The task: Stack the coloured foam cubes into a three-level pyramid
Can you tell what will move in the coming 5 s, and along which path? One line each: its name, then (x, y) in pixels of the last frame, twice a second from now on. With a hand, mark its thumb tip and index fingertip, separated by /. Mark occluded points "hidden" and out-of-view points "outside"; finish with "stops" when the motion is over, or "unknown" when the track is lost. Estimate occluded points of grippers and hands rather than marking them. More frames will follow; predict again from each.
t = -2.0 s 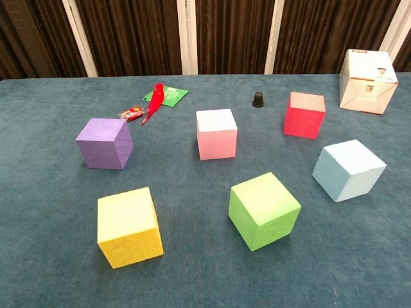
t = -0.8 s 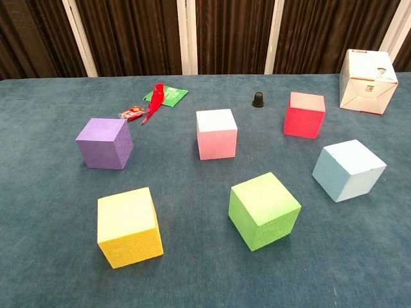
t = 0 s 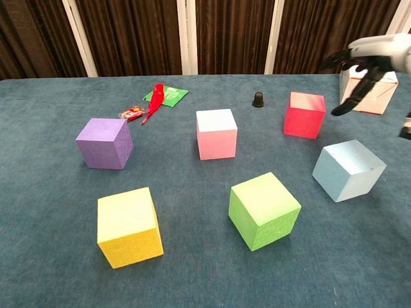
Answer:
red foam cube: (304, 115) (304, 115) (304, 115) (304, 115) (304, 115) (303, 112) (299, 116) (292, 129) (276, 130) (259, 128) (249, 126)
right robot hand: (333, 114)/(322, 66) (301, 123)/(293, 85) (295, 116)/(288, 82) (305, 119)/(299, 87) (306, 121)/(302, 93) (304, 118)/(300, 90) (301, 122)/(295, 93) (296, 135)/(283, 103) (279, 137)/(267, 106) (262, 135)/(252, 105) (251, 133)/(242, 103)

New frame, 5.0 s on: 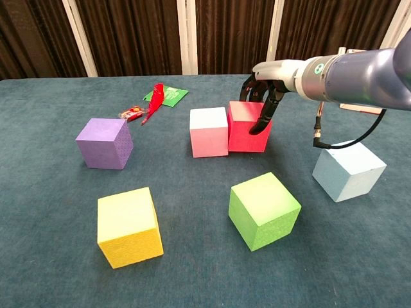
right robot hand: (251, 133)/(242, 103) (254, 132)/(246, 102) (254, 135)/(245, 106) (252, 135)/(243, 106) (249, 136)/(238, 107) (247, 137)/(237, 107) (246, 137)/(237, 108) (246, 138)/(236, 109) (246, 139)/(236, 109) (244, 140)/(235, 109) (244, 138)/(233, 107)

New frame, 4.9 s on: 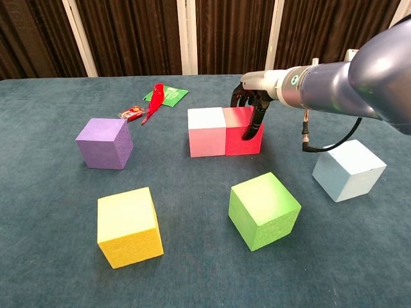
right robot hand: (243, 139)/(233, 108) (246, 138)/(232, 105) (257, 139)/(237, 97) outside outside outside outside outside outside outside outside
left robot hand: outside outside outside outside outside (4, 121)/(33, 67) (40, 132)/(68, 83) (76, 145)/(103, 103) (94, 151)/(119, 115) (104, 152)/(125, 120) (108, 152)/(128, 122)

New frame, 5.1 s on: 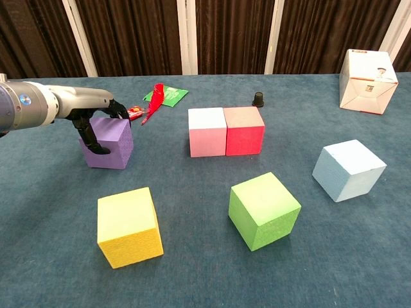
purple foam cube: (107, 142) (98, 130) (136, 120) (151, 122) (159, 126) (164, 128) (167, 129) (170, 131) stops
left robot hand: (109, 152)/(129, 122) (102, 138)/(118, 108) (142, 125)/(151, 93) (159, 127)/(165, 96) (167, 131)/(173, 100) (172, 133)/(178, 102) (175, 134)/(181, 104) (178, 136)/(184, 105) (180, 137)/(186, 107) stops

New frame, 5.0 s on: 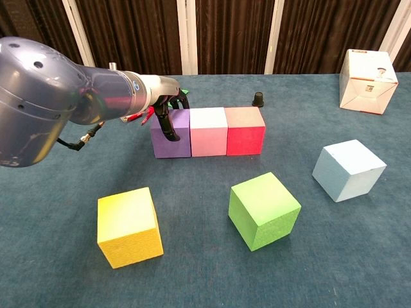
light blue foam cube: (349, 170) (349, 170) (349, 170) (349, 170) (349, 170) (349, 170) (349, 170) (349, 170) (348, 170) (346, 167) (342, 147)
right robot hand: outside outside outside outside outside (396, 171)/(350, 102) (367, 172)/(324, 116) (365, 176)/(326, 133) (362, 179)/(328, 141) (357, 175)/(330, 143) (353, 155)/(325, 120)
left robot hand: (179, 139)/(187, 109) (179, 138)/(189, 107) (174, 137)/(187, 102) (131, 107)/(142, 59) (0, 90)/(9, 35) outside outside outside outside outside outside

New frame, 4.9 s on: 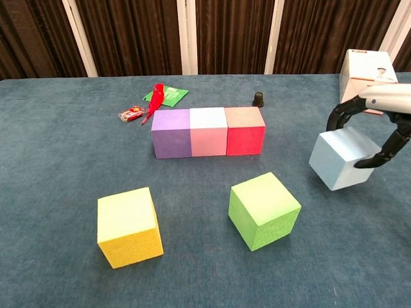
light blue foam cube: (345, 158) (328, 105) (270, 78) (240, 81) (229, 86) (222, 91) (223, 93) (225, 96) (224, 99) stops
right robot hand: (356, 166)/(329, 132) (340, 110)/(312, 73) (272, 78)/(255, 49) (234, 79)/(230, 55) (224, 84)/(221, 60) (217, 90)/(216, 64) (218, 93)/(217, 67) (220, 96)/(218, 69) (219, 99)/(218, 73) stops

